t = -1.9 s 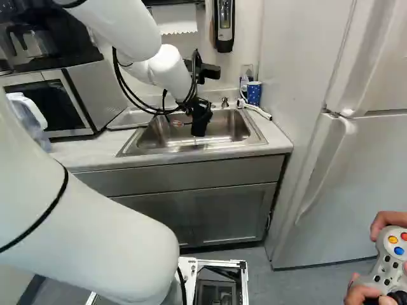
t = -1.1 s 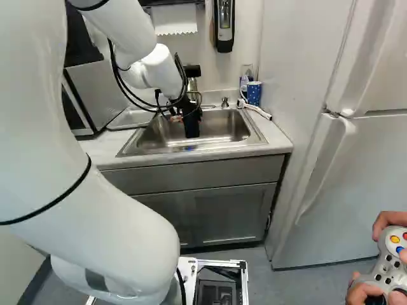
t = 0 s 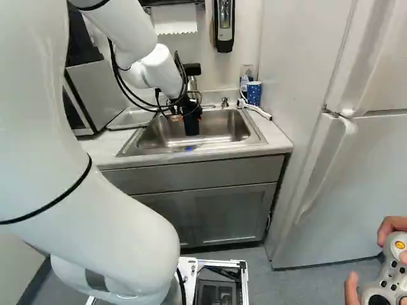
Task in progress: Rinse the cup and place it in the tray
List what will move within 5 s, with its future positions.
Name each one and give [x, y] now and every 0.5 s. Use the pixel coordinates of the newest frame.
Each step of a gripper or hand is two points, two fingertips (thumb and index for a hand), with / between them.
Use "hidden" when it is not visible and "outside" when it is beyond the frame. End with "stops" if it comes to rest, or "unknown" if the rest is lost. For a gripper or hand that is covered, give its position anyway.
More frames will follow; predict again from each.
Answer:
human hand on the left: [354, 273]/[359, 287] [352, 265]/[362, 283] [355, 261]/[364, 278] [355, 266]/[364, 278] [365, 271]/[373, 276] [374, 277]/[381, 275] [380, 280]/[386, 274] outside outside outside outside
human hand on the right: [401, 256]/[380, 245] [402, 250]/[381, 240] [404, 248]/[382, 237] [406, 253]/[384, 241] [406, 249]/[386, 243] [406, 246]/[388, 244] [406, 243]/[389, 245] outside outside outside outside

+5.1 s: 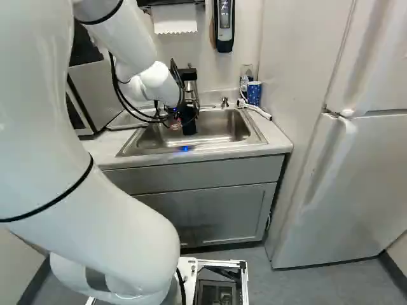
dark plastic cup: [188, 119] [177, 119] [169, 114] [165, 107] [163, 100] [160, 95] [158, 91] stops
black robot gripper: [177, 114]/[198, 112] [167, 115]/[187, 113] [158, 110]/[179, 107] [153, 103]/[175, 99] [151, 95]/[173, 92] [148, 90]/[170, 87] [146, 87]/[168, 83] [146, 85]/[167, 85] [146, 82]/[167, 88] [148, 79]/[166, 90] [149, 77]/[164, 93]

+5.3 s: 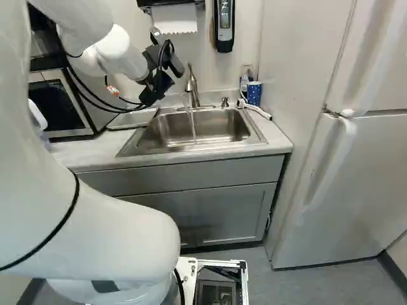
black robot gripper: [150, 76]/[163, 95] [153, 74]/[160, 96] [156, 74]/[156, 97] [160, 74]/[152, 95] [162, 74]/[150, 94] [162, 74]/[150, 94] [162, 74]/[150, 94] [162, 74]/[150, 94] [159, 74]/[153, 95] [156, 74]/[157, 96] [153, 75]/[161, 96]

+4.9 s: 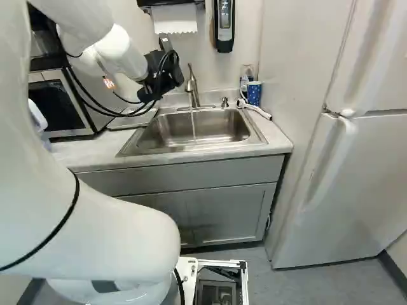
dark plastic cup: [158, 86] [157, 88] [157, 89] [157, 91] [157, 91] [156, 91] [150, 90] [141, 88] [135, 89] [136, 93] [137, 98]
black robot gripper: [153, 74]/[160, 97] [151, 76]/[163, 95] [148, 78]/[166, 93] [147, 81]/[167, 90] [146, 84]/[167, 86] [145, 85]/[166, 85] [139, 84]/[160, 83] [129, 84]/[151, 81] [124, 85]/[146, 82] [125, 90]/[147, 86] [125, 95]/[147, 91]

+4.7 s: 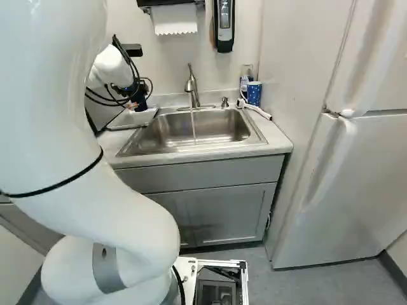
dark plastic cup: [137, 95] [136, 99] [135, 102] [135, 104] stops
black robot gripper: [126, 92]/[148, 88] [125, 97]/[146, 93] [124, 99]/[145, 96] [122, 100]/[146, 97] [119, 100]/[148, 97] [115, 99]/[149, 95] [112, 93]/[147, 89] [111, 86]/[147, 82] [117, 80]/[153, 74] [123, 73]/[160, 67] [130, 68]/[167, 61]

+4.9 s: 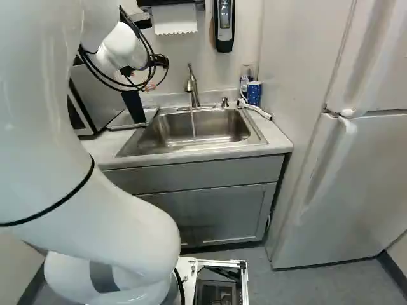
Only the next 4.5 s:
black robot gripper: [128, 68]/[165, 61] [139, 67]/[175, 60] [150, 66]/[186, 59] [158, 61]/[192, 53] [162, 57]/[195, 49] [163, 57]/[194, 50] [162, 59]/[193, 52] [161, 60]/[192, 54] stops

